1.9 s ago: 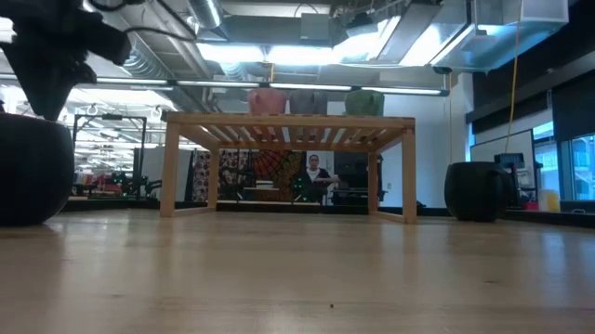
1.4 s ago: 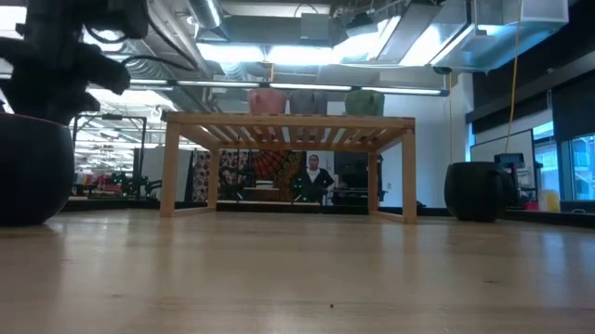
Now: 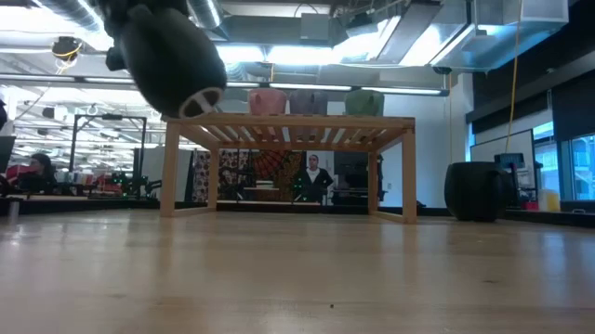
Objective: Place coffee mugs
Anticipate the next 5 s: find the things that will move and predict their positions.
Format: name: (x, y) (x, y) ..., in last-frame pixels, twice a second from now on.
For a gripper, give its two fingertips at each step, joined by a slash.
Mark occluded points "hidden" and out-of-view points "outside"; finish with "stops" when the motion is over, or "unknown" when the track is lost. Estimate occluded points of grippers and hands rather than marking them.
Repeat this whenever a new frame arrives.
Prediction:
black rounded mug: (174, 63) (206, 65) (219, 59) (224, 57) (225, 56) (225, 53) (248, 42) (305, 32) (370, 25) (379, 73) (379, 86)
robot's left gripper: (168, 85)/(168, 85) (195, 83)/(195, 83) (206, 78)/(207, 78) (210, 74)/(210, 74) (212, 72)/(212, 71) (209, 74)/(213, 70) (201, 46)/(205, 38) (174, 4)/outside (175, 8)/outside (172, 13)/(174, 3) (172, 17)/(174, 8)
robot's right gripper: outside outside (209, 5)/(230, 5) (209, 25)/(229, 19) (224, 31)/(238, 25) (222, 29)/(227, 27) (241, 3)/(246, 2) outside outside (382, 43)/(387, 44) (380, 63)/(385, 65)

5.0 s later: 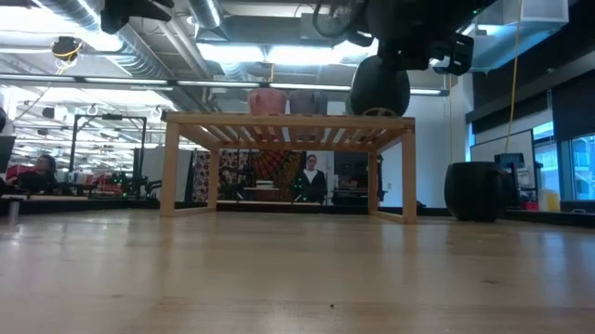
robot's right gripper: (380, 63)/(385, 65) (370, 74)/(375, 75) (365, 79)/(372, 80) (358, 90)/(375, 93) (353, 78)/(378, 80) (354, 36)/(378, 39) outside outside outside (457, 46)/(475, 55) (501, 137)/(527, 137)

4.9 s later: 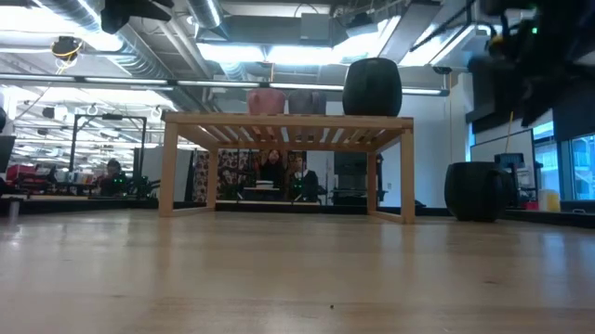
black rounded mug: (478, 191) (478, 191) (478, 191) (477, 191) (480, 173) (487, 129) (516, 142) (426, 124) (321, 68) (287, 55) (293, 64)
robot's right gripper: (496, 127)/(521, 127) (496, 157)/(520, 156) (485, 178)/(509, 177) (491, 181)/(497, 181) (489, 160)/(494, 160) (513, 106)/(518, 107) (564, 100)/(570, 104) (466, 88)/(471, 92) (334, 32)/(342, 36) (303, 24)/(309, 27) (308, 48)/(313, 49)

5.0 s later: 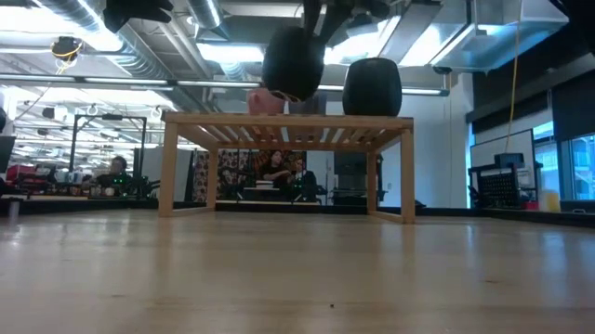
black rounded mug: (293, 64) (301, 80) (308, 83) stops
robot's left gripper: (172, 19)/(173, 11) (172, 19)/(173, 11) (172, 19)/(173, 11) (172, 19)/(173, 11) (172, 19)/(173, 11) (167, 12)/(166, 2) outside outside outside stops
robot's right gripper: (308, 48)/(313, 49) (314, 65)/(319, 66) (319, 72)/(325, 73) (315, 71)/(327, 73) (305, 58)/(331, 63) outside outside outside outside outside outside

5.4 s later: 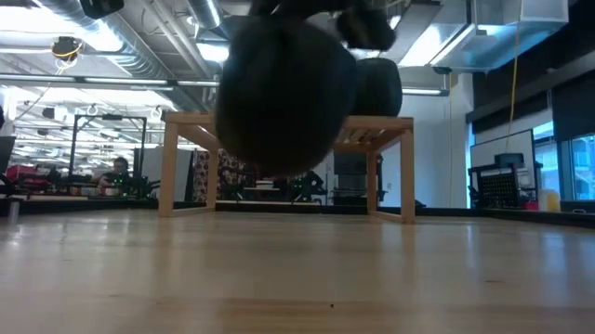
black rounded mug: (285, 96) (277, 127) (264, 135) (261, 152) (258, 170) (258, 170) (258, 170) (251, 167) (220, 143) (224, 47) (234, 29)
robot's left gripper: outside outside (162, 16)/(161, 3) (163, 16)/(161, 3) (164, 18)/(163, 5) (188, 77)/(191, 58) (228, 119)/(237, 104) (221, 163)/(231, 156) (219, 172)/(219, 172) (215, 24)/(215, 24) (225, 33)/(225, 33)
robot's right gripper: (251, 35)/(251, 35) (253, 89)/(253, 89) (261, 112)/(261, 112) (237, 119)/(244, 123) (227, 65)/(248, 84) outside outside outside outside outside outside

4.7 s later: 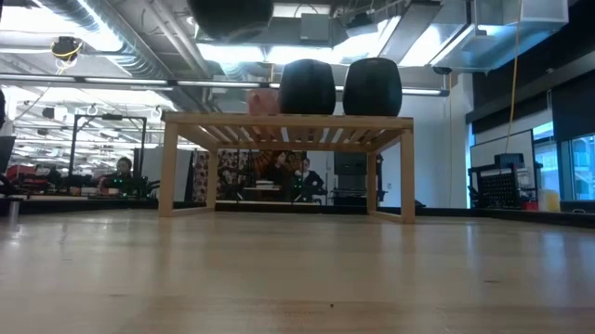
black rounded mug: (230, 2) (236, 46) (241, 62) (246, 78) (248, 85) stops
robot's left gripper: (223, 5)/(223, 5) (232, 50)/(232, 50) (233, 84)/(233, 84) (238, 90)/(239, 90) (238, 86)/(240, 86) (237, 63)/(239, 62) outside outside (161, 1)/outside (163, 4)/(163, 3) (180, 7)/(180, 6)
robot's right gripper: outside outside outside/(472, 14) outside/(473, 18) outside/(473, 18) outside/(474, 18) (381, 1)/(393, 16) outside outside (412, 28)/(412, 28) (471, 41)/(471, 41)

